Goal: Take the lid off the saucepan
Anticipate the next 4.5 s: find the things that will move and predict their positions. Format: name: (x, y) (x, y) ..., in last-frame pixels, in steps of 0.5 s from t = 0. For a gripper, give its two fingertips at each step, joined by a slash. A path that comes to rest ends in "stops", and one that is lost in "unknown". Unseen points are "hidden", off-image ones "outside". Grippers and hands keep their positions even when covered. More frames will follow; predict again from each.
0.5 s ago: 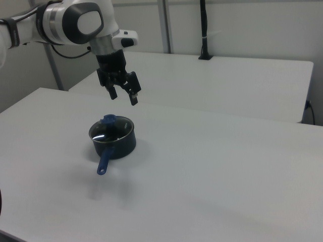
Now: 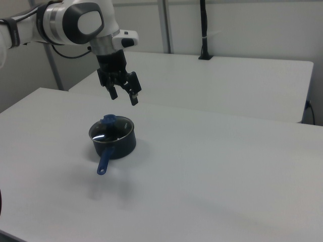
glass lid with blue knob: (112, 128) (112, 128) (112, 128) (112, 128) (112, 128) (125, 133) (139, 138) (153, 143) (168, 159) (183, 174)
robot gripper: (115, 98)/(135, 104) (108, 103)/(128, 108) (102, 108)/(122, 111) (100, 112)/(119, 115) (102, 117)/(119, 119) (116, 122)/(132, 124) (131, 126)/(146, 129) (145, 131)/(160, 134) (158, 143)/(177, 146) (171, 154)/(195, 159)

